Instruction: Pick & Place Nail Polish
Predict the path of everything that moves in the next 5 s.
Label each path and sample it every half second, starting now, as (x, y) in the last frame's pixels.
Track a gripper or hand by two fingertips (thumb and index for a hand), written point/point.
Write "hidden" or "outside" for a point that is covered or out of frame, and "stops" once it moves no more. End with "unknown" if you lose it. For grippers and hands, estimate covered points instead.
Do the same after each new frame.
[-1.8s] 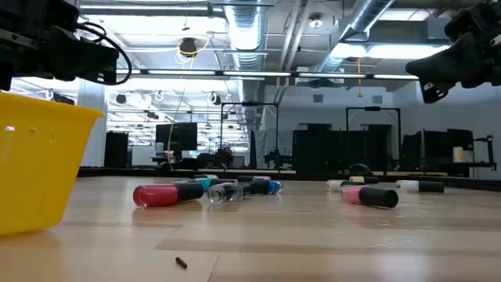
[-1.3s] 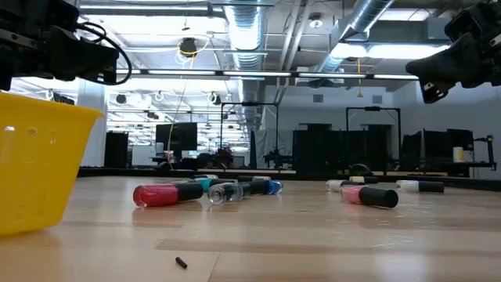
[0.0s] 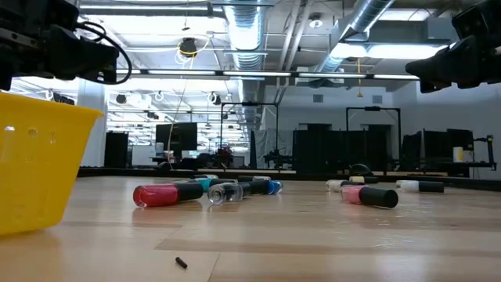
white nail polish bottle: (420, 186) (420, 186) (420, 186) (420, 186) (420, 186) (419, 186) (419, 186) (351, 136) (218, 61) hidden hidden
robot's right gripper: (404, 40)/(404, 40) outside (386, 23)/(386, 28) (393, 87)/(397, 88) (418, 134)/(415, 130) (418, 155)/(417, 153) (420, 159)/(420, 159) (356, 111)/(357, 112) (233, 53)/(234, 55) (32, 10)/(40, 15) outside

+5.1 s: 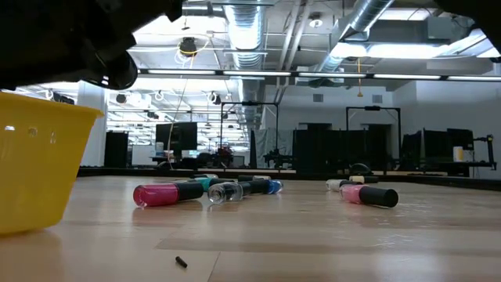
yellow plastic basket: (44, 162) (55, 153) (56, 160) stops
human hand: outside outside outside outside outside outside outside (162, 163)/(164, 166) (166, 162)/(165, 165) (201, 164)/(198, 169) (272, 160)/(269, 165)
robot's left gripper: (125, 58)/(125, 58) (125, 57)/(125, 57) (124, 53)/(124, 53) (104, 5)/(104, 5) (112, 44)/(112, 44) (113, 44)/(113, 44) (113, 43)/(113, 43) (113, 40)/(113, 40) (113, 34)/(113, 34) (112, 31)/(112, 31) (112, 30)/(112, 30)
robot's right gripper: outside (0, 141)/(14, 140) outside/(6, 121) outside/(32, 13) (161, 68)/(164, 68) (271, 62)/(267, 55) (295, 40)/(301, 42) (271, 102)/(277, 101) (253, 132)/(258, 126) (255, 153)/(260, 148) (260, 156)/(263, 155)

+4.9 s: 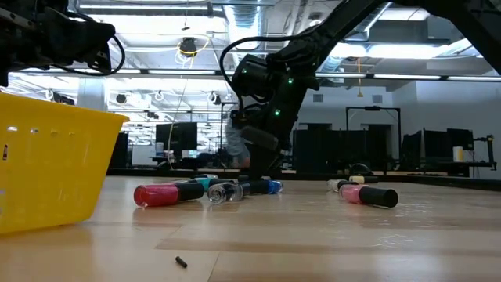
glittery nail polish bottle: (254, 179) (250, 177) (183, 100) hidden (4, 41) (6, 80) hidden (2, 202) hidden hidden hidden
human hand: (250, 161)/(248, 166) (359, 154)/(355, 160) (452, 161)/(458, 168) outside outside outside outside outside outside outside outside
robot's right gripper: (258, 156)/(263, 153) (251, 148)/(254, 147) (189, 80)/(192, 82) outside outside/(6, 20) outside/(18, 66) (33, 98)/(52, 102) (34, 103)/(60, 107) outside/(164, 5) (197, 74)/(198, 72) (205, 87)/(201, 84)

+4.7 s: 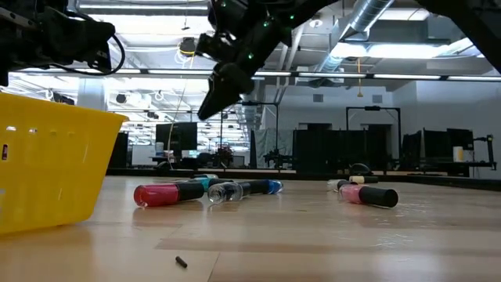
pale green nail polish bottle: (205, 179) (205, 179) (205, 179) (213, 178) (250, 177) (287, 176) (304, 179) (317, 183) (322, 185) (320, 185) (312, 185)
beige nail polish bottle: (345, 186) (345, 186) (345, 186) (345, 186) (345, 186) (345, 186) (345, 186) (345, 186) (345, 186) (345, 186) (335, 173)
robot's right gripper: (204, 88)/(201, 84) (197, 104)/(192, 100) (197, 141)/(190, 138) (208, 152)/(202, 149) (206, 153)/(206, 153) (184, 111)/(184, 111) (254, 71)/(254, 71) (320, 79)/(321, 79) (339, 138)/(354, 136) (342, 165)/(357, 160) (351, 164)/(354, 163)

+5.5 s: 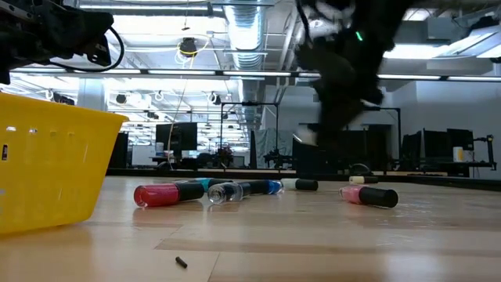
beige nail polish bottle: (315, 140) (128, 57) hidden hidden (19, 203) stops
pale yellow nail polish bottle: (363, 180) (363, 180) (363, 180) (363, 180) (363, 180) (363, 180) (363, 180) (363, 180) (363, 180) (363, 180) (348, 166)
robot's left gripper: (110, 19)/(110, 19) (110, 16)/(110, 16) (109, 13)/(109, 13) (109, 12)/(109, 12) (109, 12)/(109, 12) (108, 11)/(108, 11) (108, 9)/(108, 9) (108, 8)/(108, 8) stops
robot's right gripper: (325, 116)/(327, 116) (186, 65)/(189, 67) (26, 55)/(37, 58) (36, 122)/(50, 121) (71, 97)/(89, 95) outside (351, 61)/(352, 60) (355, 118)/(354, 116) (364, 147)/(362, 145) (364, 149)/(364, 148) (351, 138)/(351, 137)

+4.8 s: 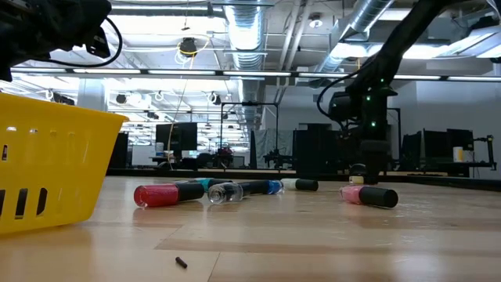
pale yellow nail polish bottle: (363, 180) (325, 144) (271, 105) (130, 51) hidden hidden hidden hidden hidden (43, 201) (43, 201)
robot's left gripper: (107, 5)/(107, 5) (107, 5)/(107, 5) (107, 5)/(107, 5) outside outside stops
robot's right gripper: (363, 148)/(363, 148) (336, 117)/(336, 116) (284, 86)/(284, 86) (166, 58)/(165, 58) (36, 54)/(38, 54) (38, 94)/(39, 93) (72, 117)/(70, 117) (96, 131)/(94, 130) (97, 131)/(92, 129) (113, 23)/(106, 33) (366, 60)/(351, 63)

